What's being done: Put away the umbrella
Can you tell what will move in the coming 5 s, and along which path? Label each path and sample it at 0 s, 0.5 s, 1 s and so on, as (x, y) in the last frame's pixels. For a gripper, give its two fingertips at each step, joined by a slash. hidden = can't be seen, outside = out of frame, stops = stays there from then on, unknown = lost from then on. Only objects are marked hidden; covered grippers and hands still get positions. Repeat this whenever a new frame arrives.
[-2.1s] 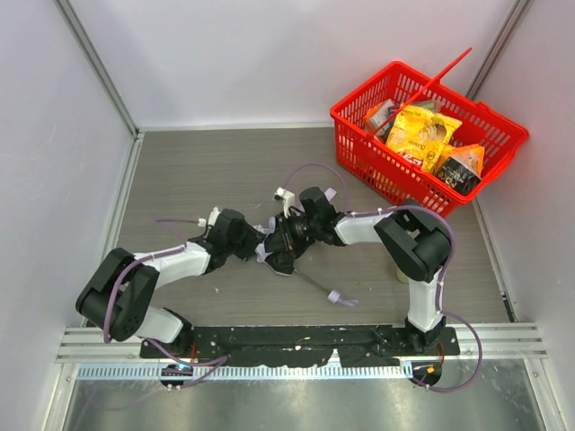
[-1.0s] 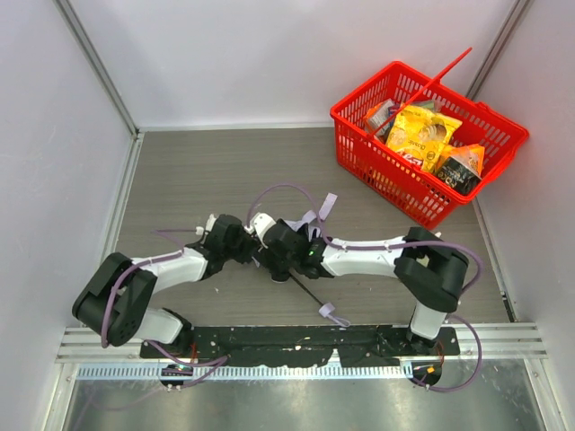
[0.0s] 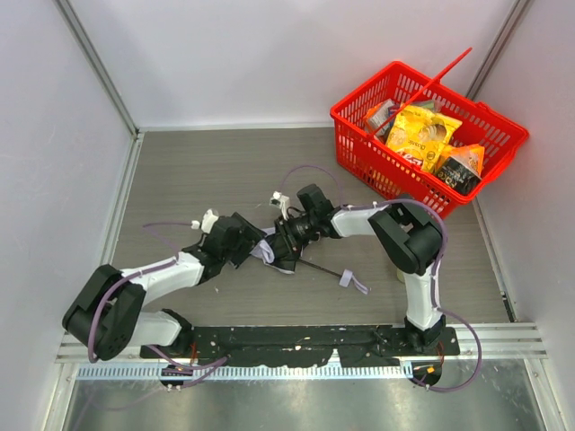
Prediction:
lavender and black folding umbrella: (286, 249) (282, 256) (278, 266) (277, 269) (275, 267) (273, 262) (273, 261) (275, 258) (279, 255) stops
robot's left gripper: (249, 253)/(264, 233) (257, 241)/(261, 235) (247, 253)/(252, 247) (248, 256)/(253, 250) (243, 257)/(247, 251) (238, 258)/(241, 251) (238, 259)/(242, 251) (243, 258)/(246, 250) (246, 258)/(249, 250) (244, 258)/(248, 248) (244, 267)/(256, 247)
robot's right gripper: (270, 258)/(272, 255) (271, 258)/(274, 256) (303, 243)/(323, 244) (299, 243)/(311, 253) (287, 207)/(287, 207) (299, 204)/(306, 204) (291, 240)/(314, 225) (257, 272)/(269, 247) (256, 272)/(267, 252) (259, 264)/(262, 259) (260, 267)/(262, 263)

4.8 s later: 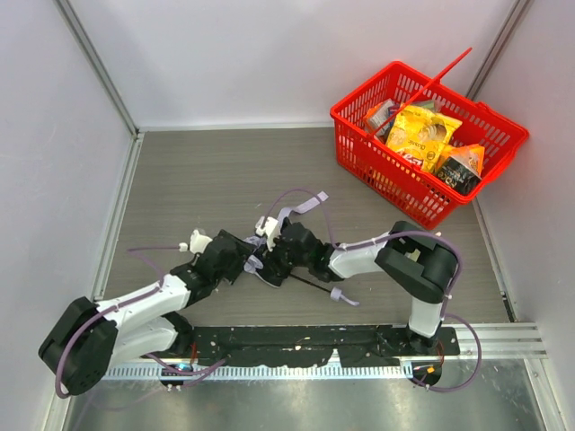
robot's left gripper: (242, 266)/(254, 246) (249, 259)/(253, 252) (253, 255)/(256, 249) (256, 259)/(259, 253) (256, 259)/(259, 253) (251, 265)/(264, 242) (255, 260)/(262, 250) (260, 260)/(263, 253) (261, 260)/(264, 254) (259, 264)/(261, 257) (258, 267)/(260, 259)
robot's right gripper: (258, 266)/(261, 261) (260, 266)/(262, 262) (260, 268)/(269, 258) (263, 279)/(277, 258) (271, 268)/(277, 261) (266, 266)/(270, 261) (268, 272)/(271, 268) (267, 281)/(278, 265) (259, 267)/(269, 243) (258, 275)/(269, 257) (266, 288)/(276, 267)

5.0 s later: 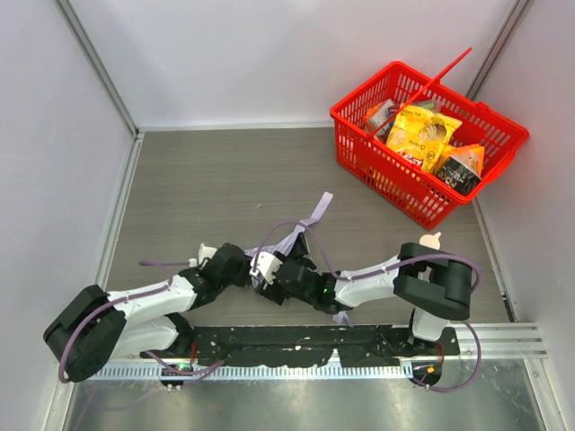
lavender and black folding umbrella: (286, 261) (284, 260) (287, 255) (286, 255) (286, 257) (288, 258) (288, 259) (288, 260) (284, 268) (279, 272) (278, 271)
robot's left gripper: (258, 267)/(260, 259) (252, 267)/(254, 259) (250, 267)/(260, 246) (253, 261)/(264, 245) (260, 253)/(261, 251) (262, 259)/(264, 255) (255, 265)/(261, 252) (254, 266)/(267, 245) (259, 261)/(264, 252) (253, 266)/(259, 256) (249, 269)/(253, 257)
robot's right gripper: (266, 288)/(276, 267) (263, 269)/(265, 265) (262, 268)/(266, 261) (264, 267)/(267, 263) (266, 268)/(271, 262) (267, 278)/(282, 259) (268, 271)/(276, 263) (269, 273)/(274, 267) (267, 280)/(272, 275) (260, 279)/(271, 263) (257, 283)/(269, 265)

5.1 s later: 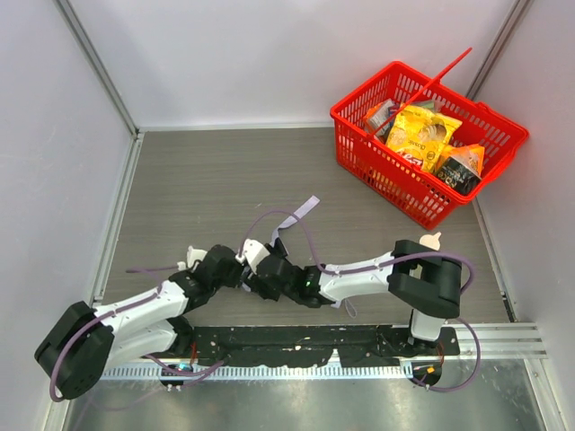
lavender and black folding umbrella: (278, 270) (277, 270) (279, 267) (281, 270) (280, 272) (275, 279) (273, 284) (274, 284) (283, 269) (289, 253) (288, 233)
robot's left gripper: (248, 269)/(251, 258) (248, 274)/(251, 262) (250, 273)/(257, 255) (257, 260)/(270, 243) (260, 250)/(265, 244) (255, 263)/(260, 255) (251, 270)/(256, 262) (249, 274)/(253, 264) (252, 264)/(261, 248) (243, 236)/(259, 221) (243, 244)/(257, 228)
robot's right gripper: (255, 281)/(268, 263) (257, 278)/(262, 267) (263, 276)/(269, 265) (267, 270)/(272, 265) (265, 271)/(269, 267) (256, 278)/(271, 261) (251, 289)/(264, 268) (251, 282)/(259, 272) (265, 264)/(268, 260) (283, 244)/(286, 241) (283, 218)/(287, 214)

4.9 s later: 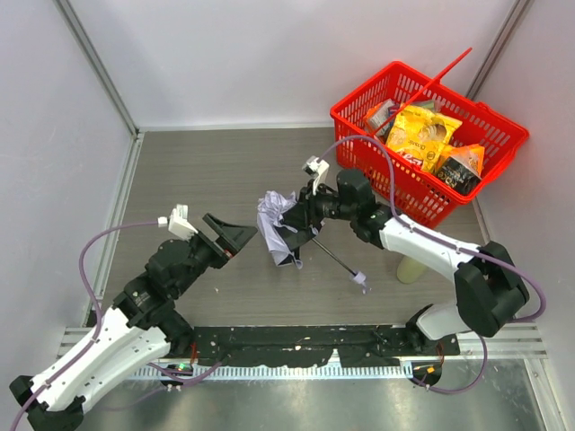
lavender and black folding umbrella: (288, 230) (285, 250) (282, 253) (278, 257) (274, 262) (274, 263) (276, 262) (276, 258) (276, 259) (289, 210) (287, 178)
robot's left gripper: (240, 241)/(256, 227) (265, 241)/(272, 217) (267, 244)/(276, 221) (264, 239)/(266, 233) (252, 249)/(254, 241) (246, 256)/(249, 249) (249, 255)/(252, 248) (252, 252)/(255, 245) (253, 252)/(257, 245) (230, 223)/(243, 210) (207, 244)/(224, 233)
robot's right gripper: (283, 217)/(286, 213) (276, 236)/(279, 231) (269, 245)/(273, 239) (262, 252)/(273, 237) (254, 268)/(271, 246) (244, 285)/(259, 260) (256, 264)/(271, 240) (258, 261)/(268, 241) (261, 260)/(265, 251) (288, 198)/(295, 190) (280, 205)/(284, 198)

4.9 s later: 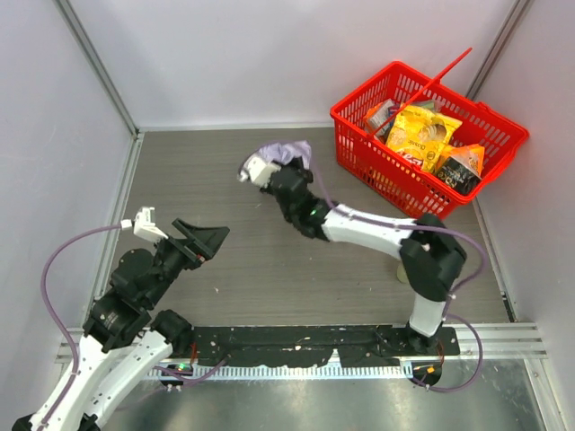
lavender and black folding umbrella: (289, 165) (279, 220) (271, 251) (269, 254) (269, 256) (269, 257) (274, 260) (273, 260) (271, 259) (269, 257) (266, 252)
robot's left gripper: (211, 236)/(228, 226) (203, 265)/(217, 249) (230, 285)/(241, 260) (238, 272)/(243, 247) (243, 267)/(251, 240) (246, 260)/(250, 249) (252, 259)/(254, 252) (251, 262)/(254, 255) (251, 264)/(254, 256) (243, 264)/(253, 246) (230, 270)/(244, 246)
robot's right gripper: (282, 173)/(288, 165) (272, 255)/(274, 246) (257, 269)/(260, 261) (256, 272)/(258, 266) (256, 272)/(259, 266) (256, 272)/(259, 266) (261, 274)/(268, 262) (264, 269)/(276, 246) (261, 272)/(269, 256) (257, 264)/(259, 261) (258, 260)/(259, 258)

